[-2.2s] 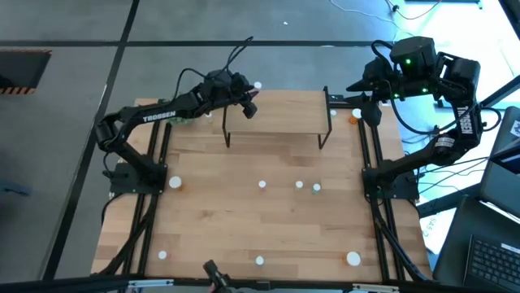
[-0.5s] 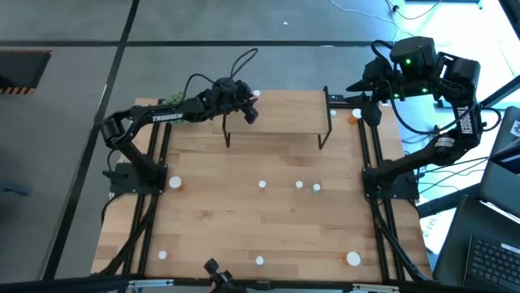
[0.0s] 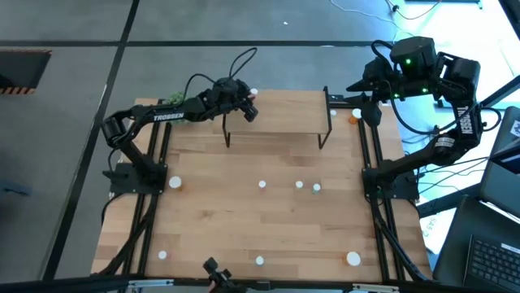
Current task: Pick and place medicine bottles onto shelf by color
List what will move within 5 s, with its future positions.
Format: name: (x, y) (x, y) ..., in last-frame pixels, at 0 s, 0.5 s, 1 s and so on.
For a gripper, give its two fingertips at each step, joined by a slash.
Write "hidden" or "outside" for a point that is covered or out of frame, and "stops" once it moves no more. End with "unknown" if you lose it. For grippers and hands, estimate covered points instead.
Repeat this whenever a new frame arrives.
robot's left gripper: (252, 94)/(255, 97) (251, 95)/(254, 98) (250, 95)/(253, 98) (249, 95)/(254, 99) (250, 94)/(255, 99) (249, 93)/(254, 98) (246, 88)/(252, 94) (248, 91)/(253, 97) (243, 99)/(248, 107) (237, 126)/(241, 134) (237, 148)/(240, 155)

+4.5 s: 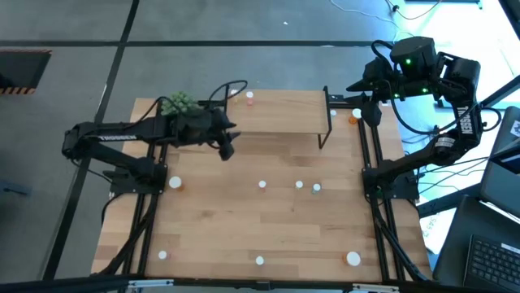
robot's left gripper: (237, 126)/(241, 134) (237, 148)/(240, 155) (231, 158)/(233, 166) (230, 162)/(232, 170) (204, 165)/(208, 171) (181, 173)/(189, 176) (181, 172)/(188, 176) (181, 172)/(188, 176) (182, 172)/(188, 176) (191, 174)/(197, 179) (195, 175)/(200, 180)
robot's right gripper: (343, 100)/(346, 90) (341, 96)/(344, 86) (343, 131)/(339, 121) (323, 150)/(320, 139) (318, 155)/(316, 144) (314, 155)/(313, 145) (310, 162)/(308, 153) (328, 177)/(326, 167) (355, 220)/(357, 211) (375, 241)/(378, 231) (372, 246)/(373, 237)

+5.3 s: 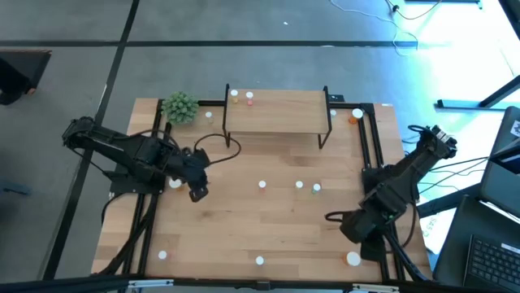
robot's left gripper: (207, 176)/(210, 183) (217, 188)/(215, 197) stops
robot's right gripper: (373, 249)/(374, 239) (363, 248)/(365, 238) (361, 248)/(363, 238) (360, 248)/(363, 238) (354, 249)/(356, 240) (351, 248)/(355, 239) (352, 248)/(356, 240) (352, 255)/(359, 238) (353, 267)/(358, 249) (354, 273)/(359, 253) (353, 273)/(357, 253)

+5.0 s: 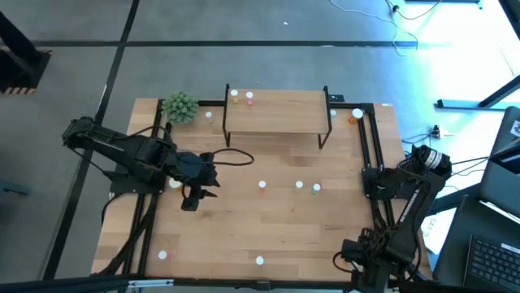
robot's right gripper: (353, 273)/(357, 253) (350, 269)/(354, 249) (353, 269)/(356, 250) (351, 268)/(356, 249) (350, 269)/(354, 249) (349, 268)/(353, 249) (350, 268)/(352, 256) (348, 267)/(350, 255) (347, 268)/(350, 257) (343, 266)/(346, 254) (338, 248)/(344, 236)

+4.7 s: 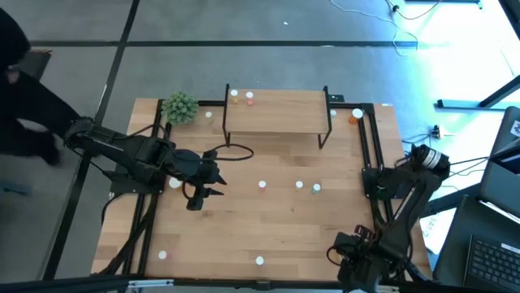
orange bottle with white cap: hidden hidden (309, 193) (297, 148) hidden hidden hidden hidden hidden hidden hidden
robot's left gripper: (227, 185)/(224, 194) (228, 185)/(225, 194) (228, 185)/(225, 194) (237, 171)/(236, 181) (239, 155)/(240, 164) (240, 147)/(241, 156) (239, 140)/(242, 150) (239, 134)/(242, 143) (239, 134)/(242, 143) (239, 134)/(242, 143) (235, 126)/(239, 134)
robot's right gripper: (341, 262)/(346, 251) (332, 237)/(338, 226) (310, 196)/(317, 186) (297, 150)/(304, 141) (296, 112)/(304, 104) (303, 99)/(310, 92) (310, 103)/(317, 96) (311, 102)/(318, 95) stops

